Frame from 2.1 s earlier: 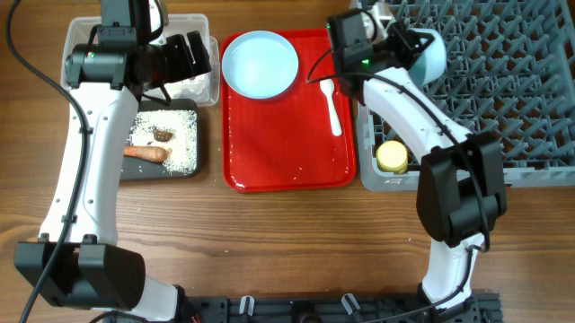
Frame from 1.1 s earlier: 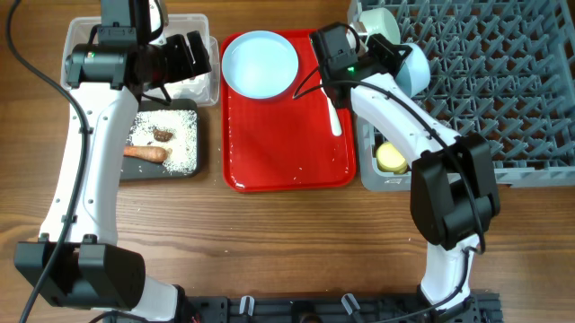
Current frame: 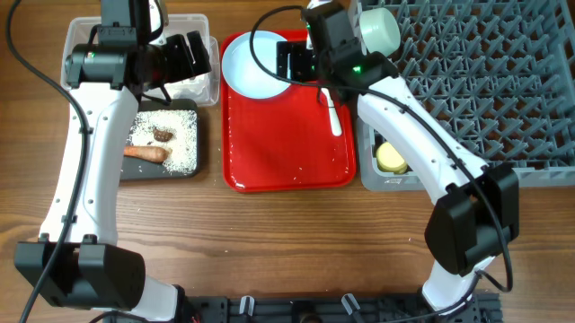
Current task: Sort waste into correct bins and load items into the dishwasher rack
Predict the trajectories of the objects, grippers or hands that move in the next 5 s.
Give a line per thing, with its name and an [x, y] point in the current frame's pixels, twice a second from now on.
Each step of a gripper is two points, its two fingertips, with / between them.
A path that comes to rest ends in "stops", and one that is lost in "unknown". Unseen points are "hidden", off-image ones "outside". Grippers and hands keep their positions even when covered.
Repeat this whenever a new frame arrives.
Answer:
light blue plate: [260, 65] [260, 65] [263, 76] [267, 92] hidden [441, 48] [433, 52] [438, 51] stops
robot's right gripper: [276, 55]/[319, 53] [282, 75]/[302, 84] [293, 97]/[293, 97] [325, 56]/[326, 56] [467, 15]/[468, 15] [488, 15]/[489, 15] [454, 23]/[472, 11] [354, 15]/[403, 1] [308, 53]/[335, 50] [315, 89]/[340, 84] [321, 89]/[334, 87]

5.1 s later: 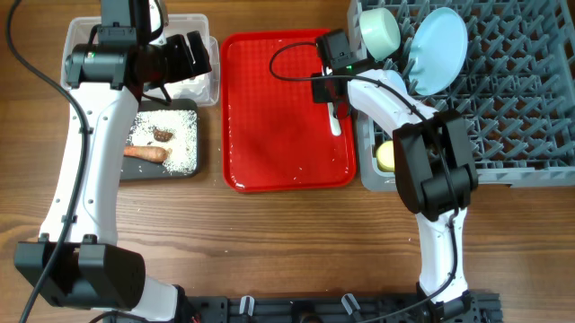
white plastic spoon: [331, 105] [332, 111] [332, 116] [332, 118] [335, 109] [403, 121] [455, 135] [444, 149] stops
robot's right gripper: [322, 88]/[335, 87] [324, 90]/[334, 89] [333, 112]/[339, 111] [332, 118]/[333, 118] [334, 102]/[336, 102] [447, 80]/[450, 81] [459, 128]/[459, 130] [451, 103]/[463, 129] [440, 109]/[494, 116] [449, 109]/[507, 111] [419, 162]/[466, 163]

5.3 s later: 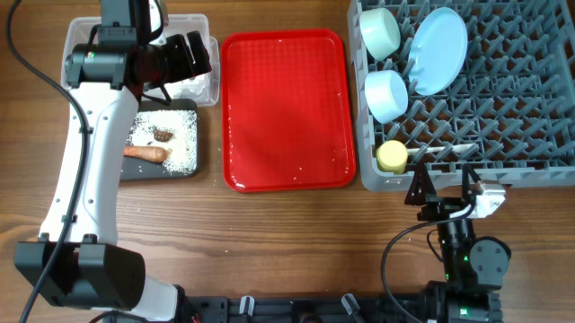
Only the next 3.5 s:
robot's left gripper: [161, 69]/[207, 56] [158, 71]/[204, 58] [143, 142]/[191, 137] [143, 168]/[189, 165] [148, 173]/[193, 169] stops

